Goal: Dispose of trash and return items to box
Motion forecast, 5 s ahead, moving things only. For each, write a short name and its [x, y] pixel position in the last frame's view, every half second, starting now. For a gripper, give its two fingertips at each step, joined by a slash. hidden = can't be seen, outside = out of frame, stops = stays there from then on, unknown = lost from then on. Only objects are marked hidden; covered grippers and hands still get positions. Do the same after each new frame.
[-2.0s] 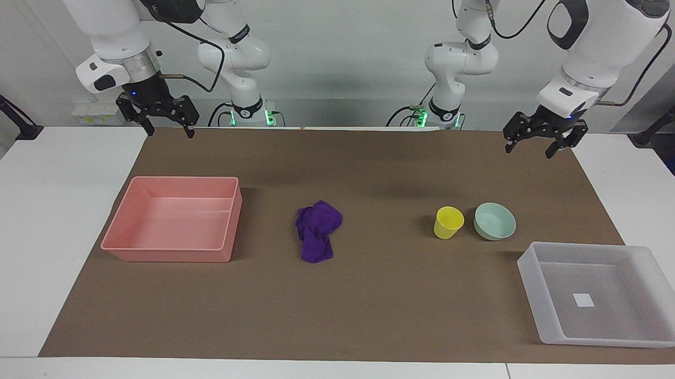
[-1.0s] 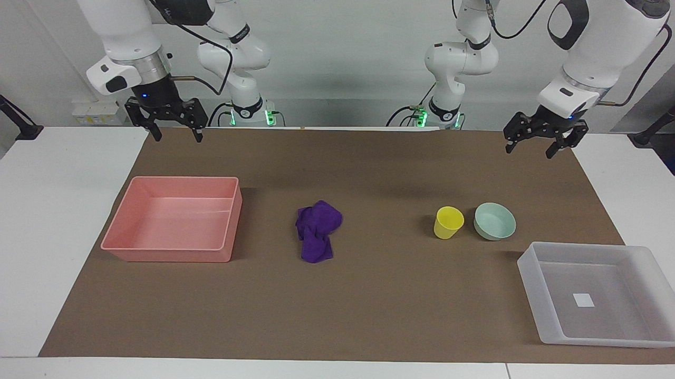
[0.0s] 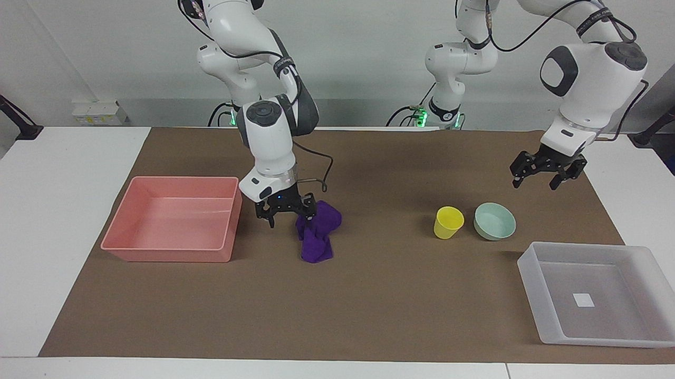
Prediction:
purple cloth: [317, 231] [317, 231] [318, 231] [307, 223] [263, 201] [212, 201] [191, 213] [189, 218] stops
mint green bowl: [495, 221] [495, 221] [495, 221] [496, 222] [509, 229] [547, 251] [582, 285] [587, 299] [586, 299] [590, 304] [587, 298]
robot's left gripper: [518, 185]/[552, 187] [513, 218]/[543, 217] [498, 222]/[525, 220] [501, 225]/[512, 223] [530, 224]/[530, 224] [573, 243]/[574, 243] [620, 280]/[621, 280] [608, 291]/[609, 291] [600, 292]/[621, 286] [575, 258]/[610, 252] [508, 221]/[542, 221]
robot's right gripper: [273, 225]/[305, 224] [300, 237]/[328, 235] [307, 239]/[313, 238] [303, 223]/[306, 223] [257, 199]/[259, 199] [180, 196]/[182, 196] [167, 214]/[169, 214] [178, 220]/[184, 221] [171, 216]/[201, 217] [190, 195]/[223, 198] [162, 148]/[199, 152]

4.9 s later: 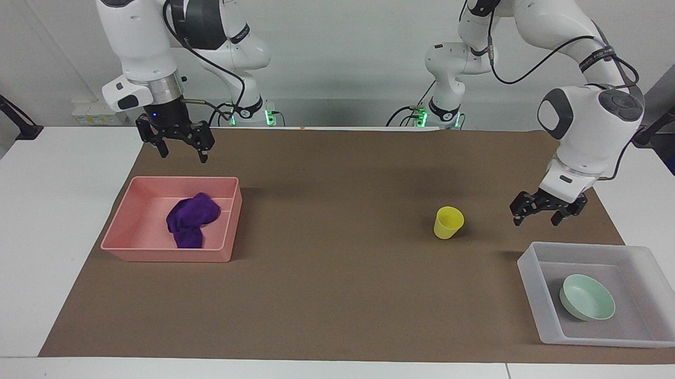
yellow cup: [448, 222] [448, 222] [448, 222] [449, 222] [490, 233] [554, 255] [596, 283] [598, 298] stops
robot's left gripper: [517, 223]/[551, 222] [471, 220]/[503, 223] [452, 219]/[482, 222] [456, 223]/[466, 224] [495, 231]/[496, 231] [573, 249]/[574, 249] [622, 279]/[622, 279] [613, 293]/[614, 293] [607, 292]/[609, 291] [599, 290]/[624, 284] [574, 255]/[610, 253]
robot's right gripper: [165, 153]/[202, 158] [145, 126]/[184, 130] [148, 128]/[187, 131] [151, 125]/[189, 128] stops

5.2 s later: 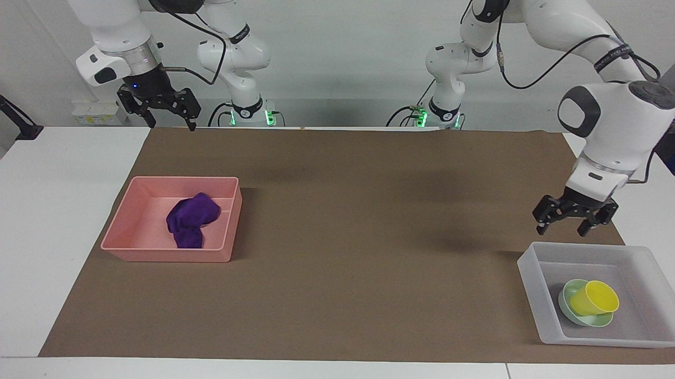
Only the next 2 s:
robot's left gripper: [543, 232]/[581, 233] [488, 169]/[525, 175] [483, 151]/[520, 158] [485, 148]/[522, 154] unknown

